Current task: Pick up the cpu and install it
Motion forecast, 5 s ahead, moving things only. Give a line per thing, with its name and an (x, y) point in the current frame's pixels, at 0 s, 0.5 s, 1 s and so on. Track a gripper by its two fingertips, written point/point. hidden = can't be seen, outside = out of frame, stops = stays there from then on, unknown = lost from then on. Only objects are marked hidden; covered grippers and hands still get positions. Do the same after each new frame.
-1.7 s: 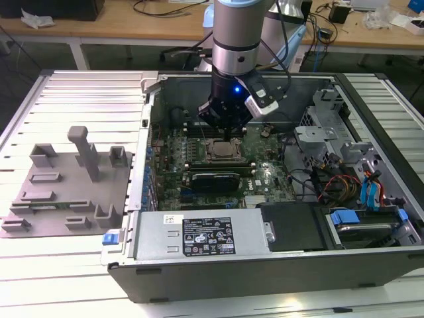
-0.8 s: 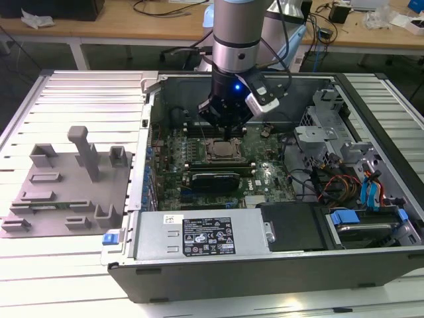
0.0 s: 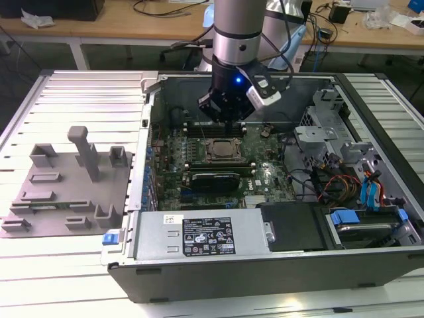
gripper: (227, 133)/(227, 133) (226, 133)/(226, 133) (223, 133)/(223, 133) (218, 133)/(218, 133) (212, 133)/(211, 133) (205, 133)/(204, 133) (197, 132)/(197, 132) (193, 128)/(193, 128) (191, 121)/(190, 121) stops

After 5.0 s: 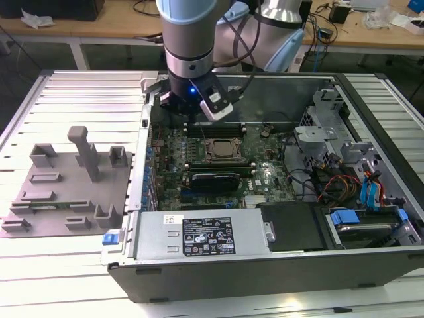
thin metal socket lever: (201, 129) (206, 130) (210, 131) (215, 132) (219, 133) stops
gripper: (192, 121)/(192, 122) (197, 122)/(197, 122) (208, 122)/(207, 122) (211, 122)/(211, 122) (213, 125)/(213, 125) (215, 128)/(214, 128) (216, 132)/(216, 132) (216, 131)/(216, 131) (219, 131)/(218, 131) (222, 132)/(222, 132) (223, 131)/(223, 131)

